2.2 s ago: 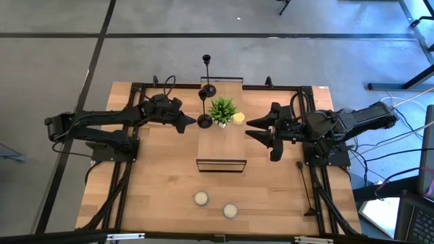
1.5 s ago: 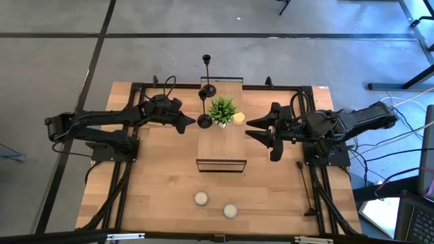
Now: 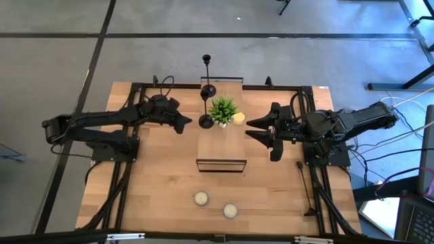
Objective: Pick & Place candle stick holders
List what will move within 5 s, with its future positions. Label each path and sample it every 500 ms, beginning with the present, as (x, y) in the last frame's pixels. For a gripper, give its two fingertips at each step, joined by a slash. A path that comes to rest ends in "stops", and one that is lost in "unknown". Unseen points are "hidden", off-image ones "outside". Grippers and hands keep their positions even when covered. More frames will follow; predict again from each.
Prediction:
robot's right gripper: (246, 132)/(246, 124) (246, 132)/(246, 124) (244, 120)/(248, 112) (236, 122)/(240, 115) stops

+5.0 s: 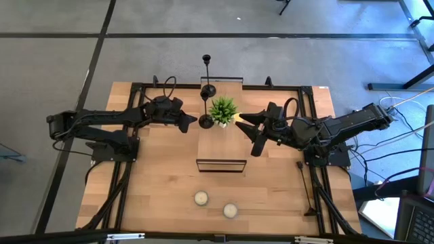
robot's right gripper: (236, 123)/(239, 116) (236, 123)/(239, 115) (236, 122)/(239, 115) (236, 122)/(239, 115) (236, 122)/(239, 115) (236, 122)/(239, 115) (236, 122)/(239, 115) (234, 127)/(238, 119) (236, 115)/(240, 109) (236, 106)/(240, 100) (234, 105)/(239, 99)

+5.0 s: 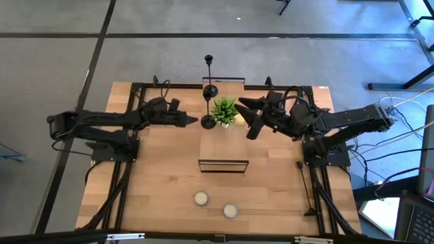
robot's left gripper: (198, 120)/(198, 120) (200, 122)/(200, 122) (201, 122)/(201, 122) (201, 122)/(201, 122) (201, 122)/(201, 122) (201, 122)/(201, 122) (201, 122)/(201, 122) (197, 111)/(197, 111) (196, 109)/(196, 109) (192, 138)/(192, 138) (181, 170)/(181, 170)
robot's right gripper: (234, 105)/(239, 99) (234, 107)/(238, 100) (234, 108)/(238, 102) (234, 108)/(238, 102) (234, 108)/(238, 101) (234, 108)/(238, 101) (234, 108)/(238, 102) (233, 109)/(237, 102) (246, 106)/(247, 98) (245, 116)/(244, 107) (228, 157)/(229, 148)

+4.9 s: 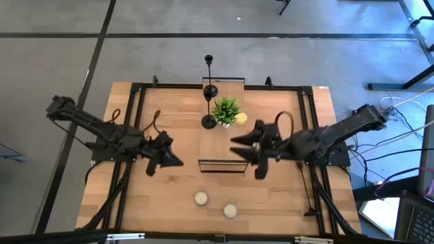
white candle in patterned tin: (201, 198) (201, 198) (201, 198) (201, 198) (201, 198) hidden hidden (203, 199) (210, 198) (220, 197) (229, 195)
robot's left gripper: (183, 165)/(183, 165) (185, 181)/(185, 181) (198, 198)/(198, 198) (184, 204)/(185, 206) (193, 192)/(197, 197) (196, 193)/(200, 198) (196, 194)/(197, 195) (197, 194)/(197, 194) (213, 197)/(213, 197) (227, 187)/(227, 187) (226, 188)/(226, 188)
robot's right gripper: (230, 148)/(231, 140) (237, 192)/(237, 183) (255, 215)/(253, 206) (255, 213)/(254, 203) (254, 207)/(253, 198) (253, 208)/(253, 198) (253, 208)/(253, 199) (253, 209)/(253, 200) (254, 206)/(254, 194) (245, 209)/(246, 191) (238, 202)/(241, 185)

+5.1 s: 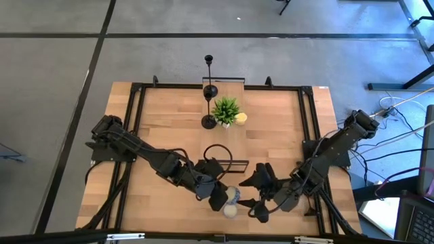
white candle in patterned tin: (231, 195) (232, 195) (233, 195) (234, 195) (233, 195) (233, 195) (233, 195) hidden (228, 187) (238, 179) (239, 180)
robot's left gripper: (226, 188)/(226, 188) (227, 188)/(227, 188) (227, 188)/(227, 188) (228, 189)/(228, 189) (228, 189)/(228, 189) (230, 188)/(230, 188) (232, 186)/(232, 186) (230, 188)/(230, 188) (227, 189)/(227, 189) (226, 191)/(226, 191) (224, 197)/(224, 197)
robot's right gripper: (237, 202)/(239, 185) (232, 204)/(234, 188) (230, 203)/(232, 186) (230, 204)/(232, 185) (231, 205)/(232, 188) (232, 204)/(233, 189) (232, 202)/(233, 189) (231, 202)/(232, 191) (232, 203)/(233, 192) (232, 203)/(233, 192) (239, 206)/(241, 195)

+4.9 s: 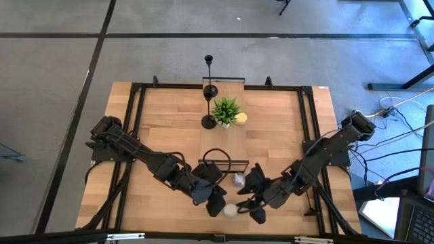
robot's left gripper: (225, 194)/(225, 194) (200, 205)/(200, 205) (177, 218)/(177, 218) (173, 218)/(173, 218) (173, 218)/(173, 218) (173, 218)/(173, 218) (172, 218)/(172, 218) (171, 217)/(171, 217) (168, 218)/(168, 219) (166, 215)/(166, 215) (169, 214)/(169, 214)
robot's right gripper: (236, 205)/(238, 194) (244, 207)/(250, 196) (235, 197)/(249, 192) (231, 187)/(246, 183) (232, 190)/(247, 186) (232, 192)/(246, 188) (226, 192)/(235, 189) (221, 234)/(221, 234) outside (242, 233)/(242, 232) (232, 191)/(232, 191)

